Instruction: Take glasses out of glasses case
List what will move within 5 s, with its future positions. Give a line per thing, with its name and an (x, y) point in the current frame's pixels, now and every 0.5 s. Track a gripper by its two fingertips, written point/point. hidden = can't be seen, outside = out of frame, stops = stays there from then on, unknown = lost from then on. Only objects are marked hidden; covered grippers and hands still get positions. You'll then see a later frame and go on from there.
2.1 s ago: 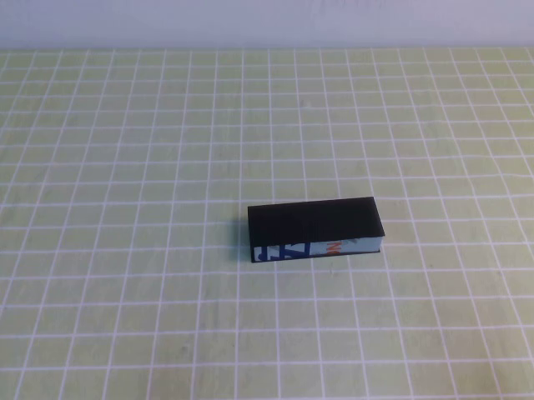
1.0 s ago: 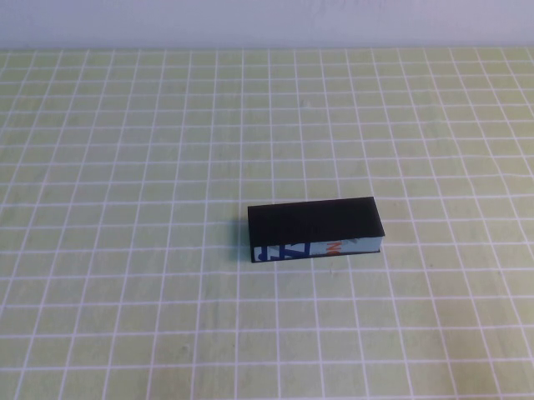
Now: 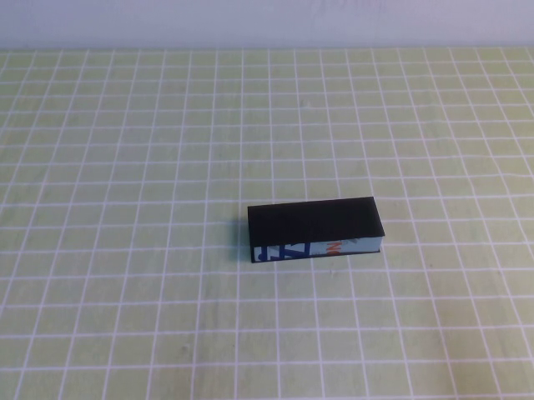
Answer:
robot's left gripper: outside outside (139, 240)/(139, 240) (221, 164)/(221, 164) (262, 159)/(262, 159) (280, 175)/(280, 175) (288, 194)/(288, 194) (288, 200)/(288, 200) stops
robot's right gripper: outside outside (516, 320)/(516, 320) (408, 285)/(408, 285) (344, 262)/(345, 259) (320, 259)/(324, 235) (315, 260)/(319, 231) (312, 251)/(317, 223) (311, 253)/(316, 226) (311, 245)/(315, 221) (311, 240)/(314, 222)

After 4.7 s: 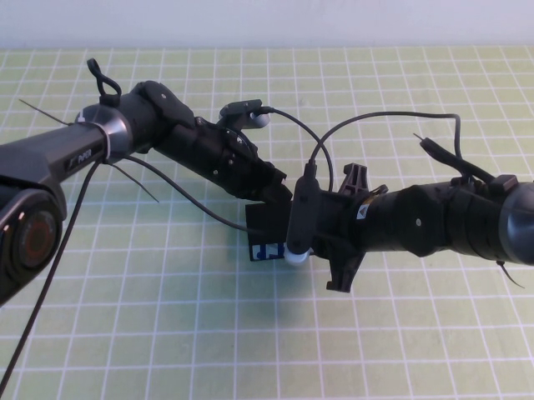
robot's left gripper: (288, 202)/(288, 202) (288, 201)/(288, 201) (288, 199)/(288, 199) (260, 155)/(260, 155) (231, 135)/(231, 135) (243, 232)/(243, 232) (249, 242)/(249, 242) (274, 228)/(274, 228) (280, 230)/(280, 230) (281, 229)/(281, 229) (281, 208)/(281, 208)
robot's right gripper: (311, 242)/(314, 222) (311, 238)/(313, 224) (312, 231)/(312, 224) (310, 220)/(311, 217) (310, 219)/(310, 216) (309, 219)/(310, 216) (309, 218)/(309, 215) (308, 216)/(309, 213) (308, 215)/(309, 213) (308, 215)/(308, 213) (307, 210)/(308, 208)

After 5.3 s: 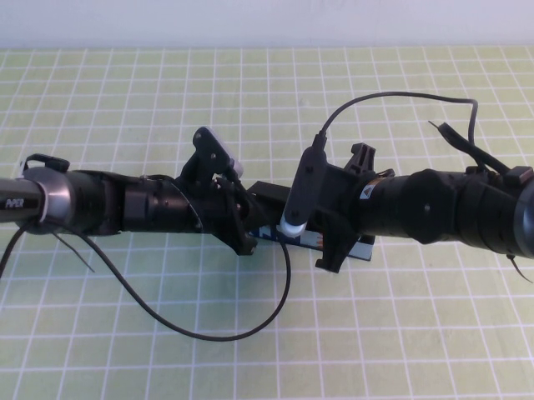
black glasses case with printed side: (313, 220) (320, 215) (327, 209) (329, 206) stops
robot's left gripper: (279, 214)/(279, 214) (280, 213)/(280, 213) (284, 214)/(284, 214) (284, 214)/(284, 214) (284, 214)/(284, 214) (284, 214)/(284, 214) (286, 207)/(286, 207) (272, 179)/(272, 179) (225, 178)/(225, 178) (224, 187)/(224, 187) (222, 186)/(222, 186)
robot's right gripper: (307, 211)/(308, 209) (306, 198)/(309, 191) (325, 167)/(331, 160) (333, 163)/(347, 151) (347, 152)/(376, 135) (353, 179)/(379, 164) (342, 168)/(361, 157) (303, 191)/(308, 188) (327, 200)/(332, 197) (321, 238)/(325, 233) (319, 219)/(330, 203)

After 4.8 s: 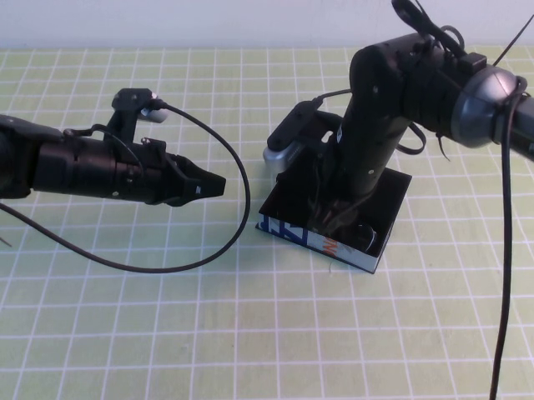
black-framed glasses: (328, 225) (328, 225) (328, 225) (331, 222) (335, 212) (383, 195) (444, 206) (458, 251) (452, 260) stops
robot's left gripper: (222, 186)/(222, 186) (222, 188)/(222, 188) (225, 193)/(225, 193) (225, 194)/(225, 194) (226, 194)/(226, 194) (233, 199)/(233, 199) (234, 201)/(234, 201) (234, 201)/(234, 201) (234, 201)/(234, 201) (226, 187)/(226, 187) (177, 114)/(177, 114)
robot's right gripper: (323, 225)/(334, 209) (319, 218)/(329, 202) (316, 219)/(327, 203) (319, 228)/(328, 213) (322, 223)/(324, 219) (328, 163)/(332, 160) (458, 211)/(464, 210) (445, 244)/(451, 244) (435, 255)/(454, 256) (464, 257)/(483, 256) outside

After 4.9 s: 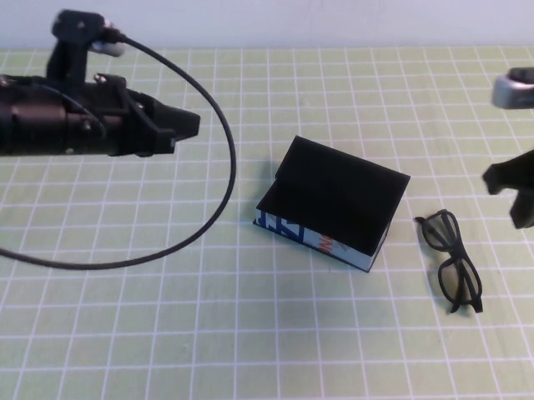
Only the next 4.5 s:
robot's left gripper: (193, 124)/(193, 124) (64, 137)/(64, 137) (1, 301)/(1, 301) outside outside outside outside outside outside outside
robot's right gripper: (519, 219)/(519, 219) outside outside outside outside outside outside outside stops

